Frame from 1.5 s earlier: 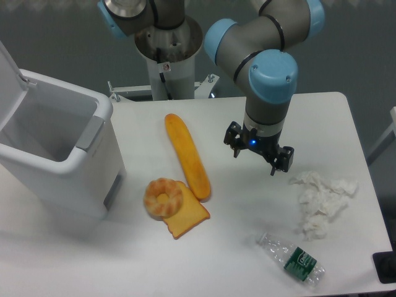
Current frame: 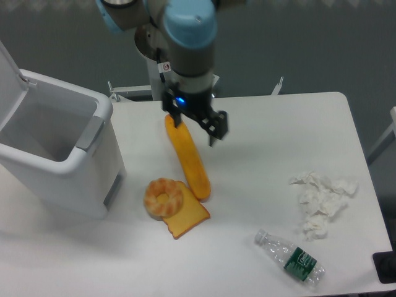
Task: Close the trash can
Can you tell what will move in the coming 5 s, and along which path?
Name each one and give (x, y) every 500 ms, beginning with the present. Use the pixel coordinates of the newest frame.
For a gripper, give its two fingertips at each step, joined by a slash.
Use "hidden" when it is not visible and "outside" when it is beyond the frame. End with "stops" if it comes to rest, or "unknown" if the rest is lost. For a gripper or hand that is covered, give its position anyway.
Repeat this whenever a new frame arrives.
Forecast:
white trash can lid: (6, 85) (6, 85) (6, 85) (6, 85) (6, 85) (6, 85) (6, 83) (7, 78) (16, 88) (26, 99) (36, 110)
gripper: (210, 143)/(178, 126) (164, 104)/(134, 83) (103, 88)/(74, 64) (60, 67)/(29, 39) (35, 64)/outside (24, 63)/outside (30, 65)/outside (48, 68)/(5, 44) (73, 79)/(28, 59) (87, 103)/(43, 86) (107, 116)/(62, 102)

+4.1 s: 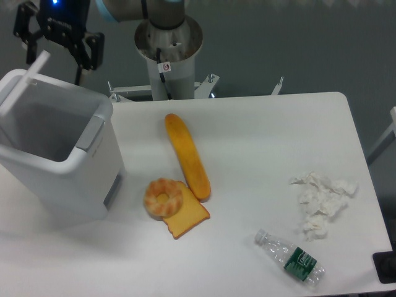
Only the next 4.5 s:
white trash can lid: (18, 90) (28, 101) (38, 113) (40, 114) stops
gripper: (75, 81)/(31, 61) (90, 106)/(46, 89) (108, 121)/(63, 107) (116, 138)/(72, 126) (118, 145)/(75, 133) (119, 147)/(76, 135) (122, 142)/(75, 130) (211, 142)/(166, 136) (294, 138)/(255, 130) (332, 156)/(296, 143)

